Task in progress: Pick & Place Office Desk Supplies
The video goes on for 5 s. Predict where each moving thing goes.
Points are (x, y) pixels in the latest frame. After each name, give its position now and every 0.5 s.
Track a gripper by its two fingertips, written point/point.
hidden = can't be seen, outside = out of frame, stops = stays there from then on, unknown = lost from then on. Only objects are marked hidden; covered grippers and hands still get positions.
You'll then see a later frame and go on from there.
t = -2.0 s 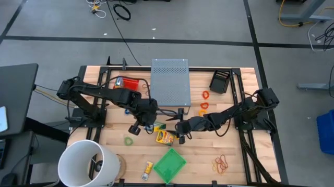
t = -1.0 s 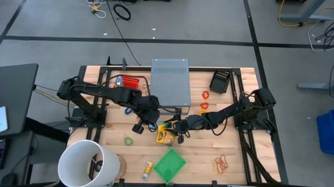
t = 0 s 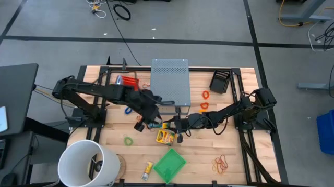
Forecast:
yellow and green crayon box: (158, 125) (158, 121) (158, 117) (159, 111) (159, 108) (158, 108) (157, 109) stops
robot's left gripper: (162, 118)/(160, 122) (163, 107)/(161, 112) (160, 102)/(159, 106) (154, 92)/(153, 97) (152, 97)/(150, 102) (145, 94)/(142, 104) (146, 99)/(143, 109) (148, 96)/(145, 106) (154, 102)/(150, 111) (157, 102)/(154, 111) (156, 103)/(155, 106)
robot's right gripper: (163, 126)/(163, 122) (160, 123)/(161, 118) (160, 119)/(160, 115) (160, 115)/(160, 110) (159, 113)/(159, 109) (158, 116)/(158, 111) (158, 113)/(158, 109) stops

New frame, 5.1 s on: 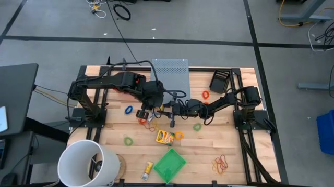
yellow and green crayon box: (155, 108) (155, 107) (155, 105) (153, 98) (153, 89) (158, 86) (173, 94) (187, 109) (198, 130) (204, 144) (210, 158)
green plastic tray: (170, 166) (170, 166) (170, 166) (170, 166) (170, 166) (170, 166) (170, 166) (170, 166) (171, 166) (175, 166) (178, 166)
robot's left gripper: (156, 103)/(155, 106) (153, 101)/(153, 104) (154, 94)/(154, 97) (155, 83)/(155, 83) (151, 78)/(151, 78) (160, 78)/(160, 78) (172, 83)/(172, 83) (185, 98)/(185, 98) (195, 127)/(195, 127) (199, 143)/(199, 143) (206, 155)/(206, 155)
robot's right gripper: (157, 112)/(157, 108) (157, 116)/(157, 105) (157, 120)/(158, 110) (158, 127)/(157, 117) (159, 133)/(158, 122) (161, 141)/(159, 130) (162, 141)/(159, 130) (161, 140)/(160, 129) (165, 147)/(162, 137) (175, 165)/(170, 155) (193, 179)/(187, 169)

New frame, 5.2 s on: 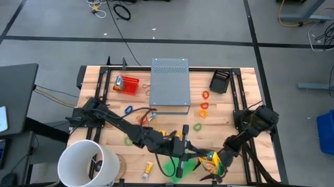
yellow and green crayon box: (212, 163) (216, 163) (216, 175) (202, 166) (181, 136) (171, 108) (160, 88) (148, 79) (142, 73) (137, 71) (135, 72)
robot's left gripper: (207, 153)/(207, 153) (211, 156)/(211, 156) (210, 168)/(210, 168) (195, 158)/(195, 158) (174, 128)/(174, 128) (165, 99)/(166, 100) (151, 85)/(151, 85) (144, 76)/(144, 76) (140, 71)/(140, 71) (137, 68)/(137, 68) (136, 69)/(136, 69)
robot's right gripper: (200, 181)/(193, 171) (207, 182)/(200, 173) (207, 183)/(200, 173) (207, 182)/(200, 173) (202, 178)/(196, 168) (201, 177)/(195, 167) (199, 174)/(193, 164) (197, 172)/(192, 162) stops

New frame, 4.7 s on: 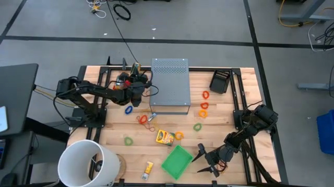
yellow and green crayon box: (135, 71) (135, 72) (149, 82) (152, 91) (157, 96) (171, 98) (151, 102) (149, 95) (143, 87) (136, 83) (130, 82)
gray perforated metal shelf: (170, 86) (170, 86) (178, 87) (180, 87) (183, 87) (190, 87) (206, 87) (218, 88) stops
robot's left gripper: (136, 68)/(136, 68) (136, 70)/(136, 70) (152, 76)/(152, 76) (152, 87)/(152, 87) (165, 94)/(165, 94) (167, 92)/(167, 92) (146, 95)/(146, 95) (144, 91)/(144, 92) (136, 83)/(136, 83) (130, 78)/(130, 78) (124, 79)/(124, 79)

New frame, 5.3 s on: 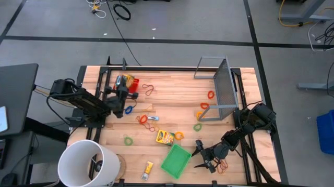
yellow and green crayon box: (127, 82) (126, 83) (130, 85) stops
robot's left gripper: (125, 80)/(125, 80) (126, 82)/(126, 82) (128, 84)/(129, 84) (133, 83)/(135, 84) (136, 81)/(141, 83) (152, 79)/(156, 83) (176, 89)/(178, 94) (199, 88)/(200, 92) (208, 94)/(208, 94) (211, 99)/(211, 99) (207, 93)/(207, 93)
robot's right gripper: (194, 167)/(190, 158) (194, 167)/(189, 157) (194, 167)/(189, 157) (194, 167)/(190, 157) (194, 167)/(190, 157) (194, 166)/(189, 156) (193, 167)/(189, 157) (193, 167)/(189, 157) (194, 166)/(189, 156) (193, 165)/(190, 155) (191, 159)/(189, 149)

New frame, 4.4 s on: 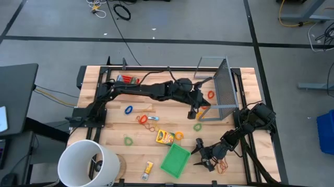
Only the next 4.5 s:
robot's left gripper: (210, 103)/(210, 103) (207, 96)/(207, 96) (207, 91)/(207, 91) (201, 113)/(201, 113) (190, 116)/(190, 116) (162, 108)/(162, 108) (151, 110)/(151, 110) (150, 118)/(150, 118) (149, 124)/(149, 124) (149, 124)/(149, 124)
robot's right gripper: (193, 165)/(190, 155) (192, 162)/(189, 152) (191, 153)/(191, 152) (200, 147)/(200, 147) (200, 147)/(200, 147) (201, 135)/(201, 135) (199, 121)/(199, 121) (193, 131)/(194, 128) (191, 132)/(194, 128) (189, 133)/(190, 131)

